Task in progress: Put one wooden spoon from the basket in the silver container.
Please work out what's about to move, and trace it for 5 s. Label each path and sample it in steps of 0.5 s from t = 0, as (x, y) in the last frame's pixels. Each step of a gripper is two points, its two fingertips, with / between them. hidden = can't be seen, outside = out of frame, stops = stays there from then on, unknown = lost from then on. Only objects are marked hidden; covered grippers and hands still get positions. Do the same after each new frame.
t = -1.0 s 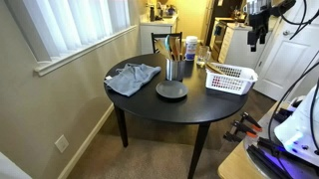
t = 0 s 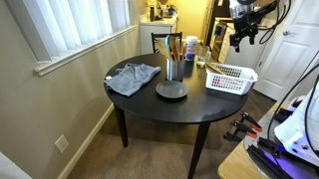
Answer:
wooden spoon: (222, 73) (222, 73) (222, 73) (222, 73) (222, 73) (222, 73) (223, 73) (225, 72) (227, 71) (229, 69) (234, 64)
gripper: (252, 44)/(238, 52) (241, 51)/(227, 58) (234, 55)/(220, 60) (227, 55)/(212, 59) (221, 57)/(207, 61) (219, 59)/(206, 62) (221, 59)/(207, 63) (225, 56)/(212, 61) (224, 57)/(214, 61) (221, 59)/(217, 61) (224, 54)/(223, 55)

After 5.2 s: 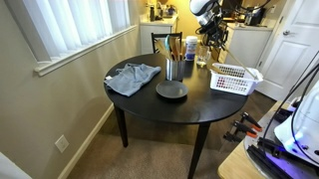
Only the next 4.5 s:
wooden spoon: (238, 61) (236, 50) (231, 35) (220, 21) (203, 22) (192, 27) (190, 31) (190, 38) (187, 47) (183, 56)
gripper: (226, 49)/(225, 50) (225, 40)/(224, 41) (224, 22)/(223, 23) (221, 0)/(219, 1) (206, 9)/(205, 9) (196, 13)/(195, 12) (196, 14)/(195, 13) (199, 25)/(197, 23) (203, 30)/(194, 25) (208, 31)/(195, 24)

